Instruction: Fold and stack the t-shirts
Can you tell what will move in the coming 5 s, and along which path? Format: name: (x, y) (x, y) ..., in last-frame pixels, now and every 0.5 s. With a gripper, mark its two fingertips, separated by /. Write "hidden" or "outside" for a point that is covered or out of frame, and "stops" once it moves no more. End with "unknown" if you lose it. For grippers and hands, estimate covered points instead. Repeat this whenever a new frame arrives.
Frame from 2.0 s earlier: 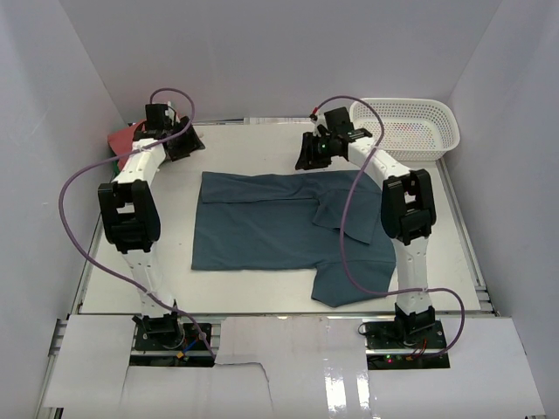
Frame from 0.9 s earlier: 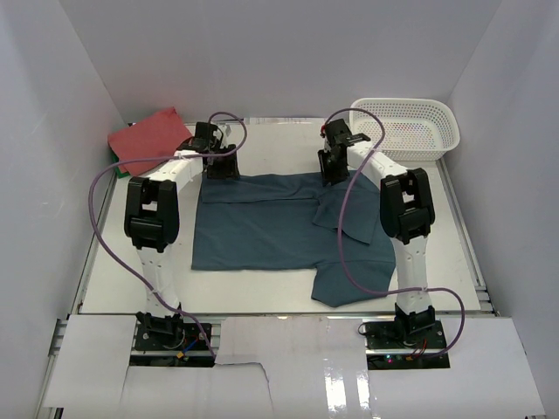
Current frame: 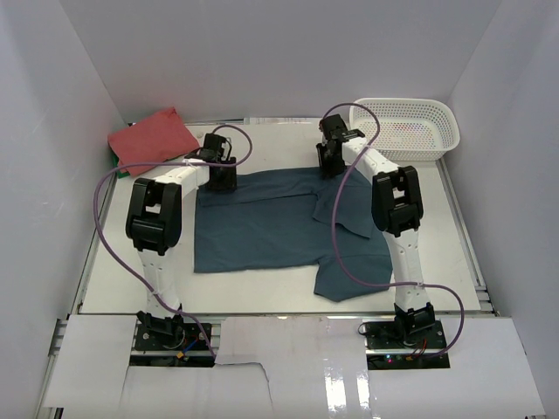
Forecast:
dark teal t-shirt: (298, 227) (293, 213) stops
robot's left gripper: (219, 189)/(233, 189) (217, 169)/(231, 168) (202, 166)/(220, 164) (174, 179)/(194, 172) (183, 214)/(201, 206) (185, 212)/(203, 204) stops
robot's right gripper: (325, 177)/(331, 176) (323, 164)/(329, 164) (320, 149)/(337, 149) (346, 182)/(369, 181) (353, 255)/(373, 259) (354, 270)/(373, 280) (360, 270)/(376, 278) (363, 268)/(367, 270) (349, 246)/(355, 250) (346, 226)/(351, 231) (342, 251)/(357, 254)

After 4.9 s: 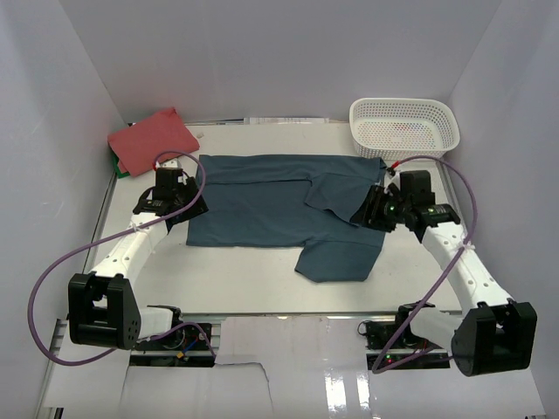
robot's right gripper: (351, 220)/(362, 224) (342, 277)/(363, 278) (336, 282)/(356, 282) (341, 280)/(343, 280) (335, 257)/(335, 257) (331, 245)/(331, 245) (317, 224)/(331, 224) (333, 233)/(349, 234) (335, 241)/(345, 244) stops

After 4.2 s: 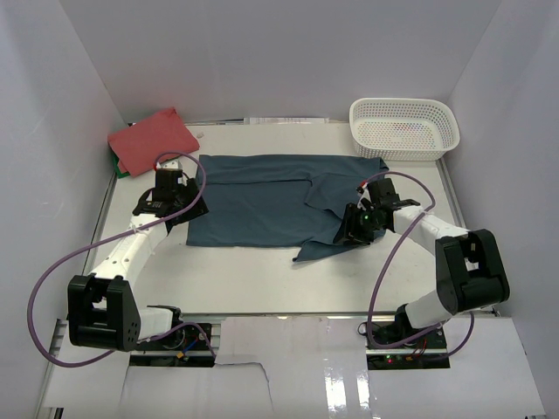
dark teal t-shirt: (289, 203) (289, 203) (289, 203) (289, 203) (289, 204) (290, 206) (290, 206) (290, 206) (290, 207) (290, 210) (289, 216)
robot's left gripper: (188, 215)/(205, 208) (187, 215)/(204, 208) (186, 215)/(204, 208) (186, 215)/(204, 208) (177, 227)/(200, 213) (184, 247)/(202, 228) (190, 248)/(200, 235) (188, 247)/(196, 236) (191, 242)/(191, 242) (183, 245)/(183, 245) (182, 249)/(182, 249)
robot's right gripper: (334, 241)/(343, 244) (334, 240)/(344, 244) (336, 242)/(344, 245) (337, 243)/(337, 243) (345, 243)/(345, 243) (350, 257)/(350, 257) (351, 258)/(351, 258) (351, 258)/(351, 258) (352, 259)/(352, 259) (355, 272)/(355, 272) (358, 292)/(358, 292)

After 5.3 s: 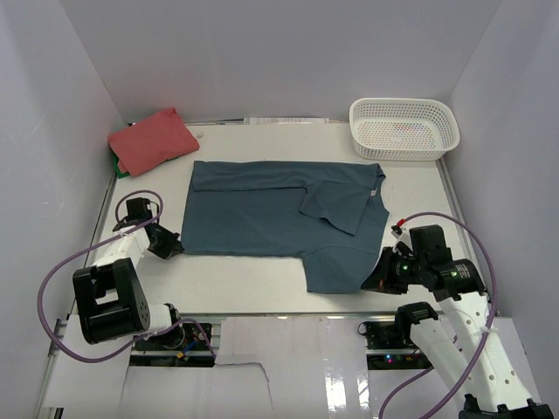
dark teal t-shirt: (289, 217) (287, 214) (284, 209) (284, 205) (283, 198) (283, 196) (283, 194) stops
robot's left gripper: (182, 250)/(182, 250) (177, 235)/(177, 235) (176, 223)/(176, 223) (179, 224)/(179, 224) (176, 206)/(176, 206) (178, 198)/(178, 198) (178, 193)/(178, 193) (179, 183)/(179, 183) (183, 179)/(183, 179) stops
robot's right gripper: (362, 286)/(362, 286) (364, 266)/(364, 266) (363, 235)/(363, 235) (364, 215)/(364, 215) (366, 192)/(366, 192) (364, 182)/(364, 182) (361, 174)/(361, 174) (361, 158)/(361, 158) (360, 160)/(360, 160) (355, 156)/(355, 156) (352, 155)/(353, 155)

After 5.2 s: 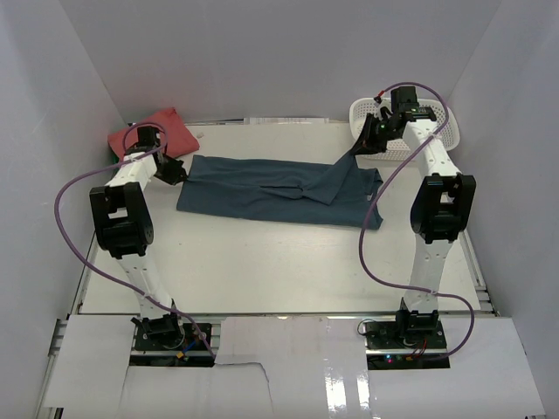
robot's left gripper: (185, 178)/(185, 178) (186, 177)/(186, 177) (180, 175)/(189, 157) (190, 171)/(201, 156) (235, 172)/(251, 163) (253, 176)/(269, 166) (238, 173)/(252, 160) (228, 176)/(241, 163) stops
robot's right gripper: (351, 153)/(352, 153) (348, 149)/(350, 150) (348, 138)/(354, 142) (336, 161)/(345, 164) (334, 203)/(345, 201) (322, 203)/(335, 194) (323, 199)/(333, 191) (322, 198)/(329, 192) (325, 197)/(325, 197) (313, 175)/(313, 175) (302, 166)/(302, 166)

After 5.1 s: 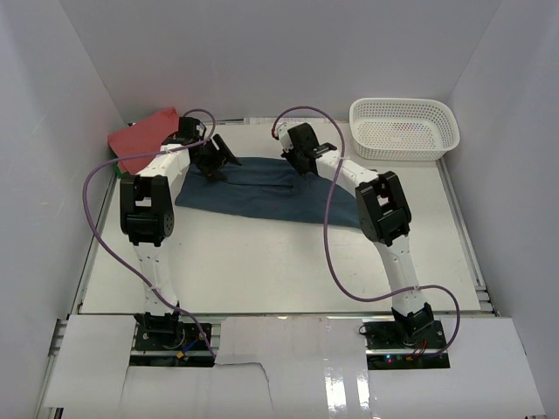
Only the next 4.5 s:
robot's left gripper: (228, 177)/(241, 164) (227, 178)/(241, 165) (267, 157)/(281, 149) (293, 171)/(302, 164) (300, 177)/(308, 171) (295, 181)/(306, 175) (280, 170)/(294, 166) (259, 133)/(276, 129) (227, 162)/(243, 156) (227, 163)/(243, 158)
robot's right gripper: (302, 166)/(302, 166) (297, 150)/(311, 141) (339, 156)/(351, 156) (343, 183)/(347, 183) (343, 193)/(343, 193) (343, 193)/(343, 193) (345, 192)/(345, 192) (341, 182)/(343, 183) (341, 216)/(341, 216) (343, 223)/(343, 223)

